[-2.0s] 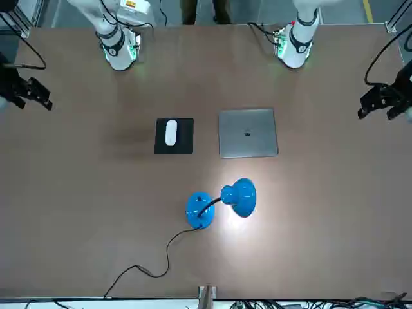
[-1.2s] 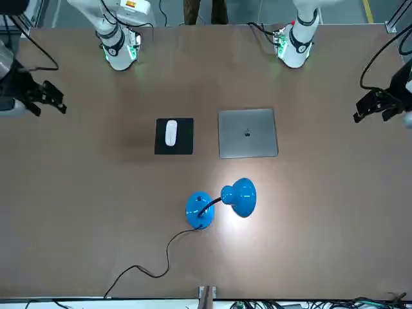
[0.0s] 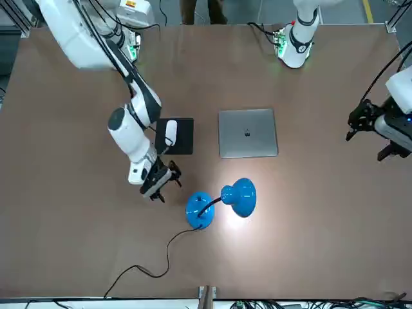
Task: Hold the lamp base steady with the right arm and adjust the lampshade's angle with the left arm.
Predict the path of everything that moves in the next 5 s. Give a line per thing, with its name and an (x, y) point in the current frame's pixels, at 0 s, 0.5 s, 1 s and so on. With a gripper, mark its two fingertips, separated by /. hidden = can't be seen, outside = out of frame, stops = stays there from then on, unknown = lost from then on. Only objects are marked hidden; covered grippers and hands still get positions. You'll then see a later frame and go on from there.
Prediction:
left gripper: (181, 187)/(164, 202) (198, 197)/(183, 215) (204, 207)/(191, 222) (204, 210)/(195, 223) (205, 214)/(199, 224) (205, 217)/(201, 224) stops
right gripper: (347, 140)/(379, 160) (317, 140)/(342, 167) (279, 148)/(296, 182) (259, 156)/(268, 192) (247, 165)/(252, 201) (240, 169)/(245, 205) (236, 171)/(241, 207) (234, 175)/(238, 210) (231, 177)/(234, 211) (226, 181)/(229, 214) (223, 183)/(226, 213)

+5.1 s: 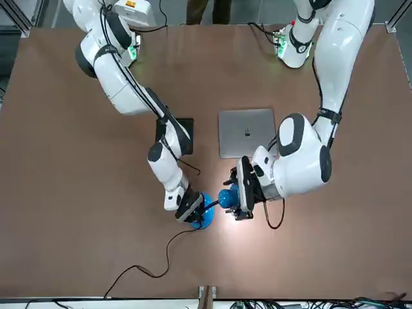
blue lampshade: (238, 199) (238, 199) (238, 198) (238, 196) (239, 195) (239, 194) (239, 193) (238, 191) (238, 189) (236, 187) (236, 185)
right gripper: (223, 183)/(225, 212) (223, 186)/(225, 212) (221, 187)/(224, 210) (223, 187)/(225, 208) (224, 187)/(226, 207) (224, 188)/(226, 206) (224, 188)/(226, 206) (223, 188)/(227, 205) (222, 189)/(228, 203) (221, 190)/(229, 202) (221, 190)/(230, 201)

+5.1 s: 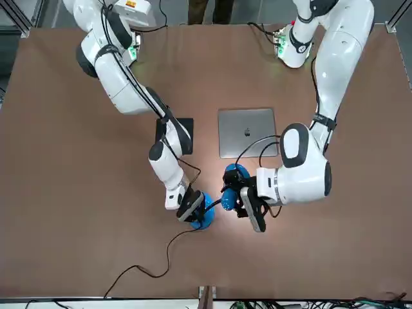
left gripper: (204, 218)/(201, 224) (204, 218)/(201, 224) (204, 218)/(201, 224) (204, 218)/(201, 224) (204, 218)/(201, 224) (204, 218)/(200, 225) (206, 217)/(196, 228) (208, 214)/(193, 230) (198, 205)/(181, 222) (166, 177)/(145, 191) (97, 134)/(71, 137)
right gripper: (221, 190)/(230, 201) (222, 190)/(231, 200) (222, 189)/(232, 199) (221, 186)/(232, 200) (226, 180)/(238, 203) (258, 162)/(272, 192) (302, 136)/(322, 155) (334, 120)/(362, 121) (339, 131)/(367, 128) (350, 132)/(377, 128) (358, 128)/(386, 126)

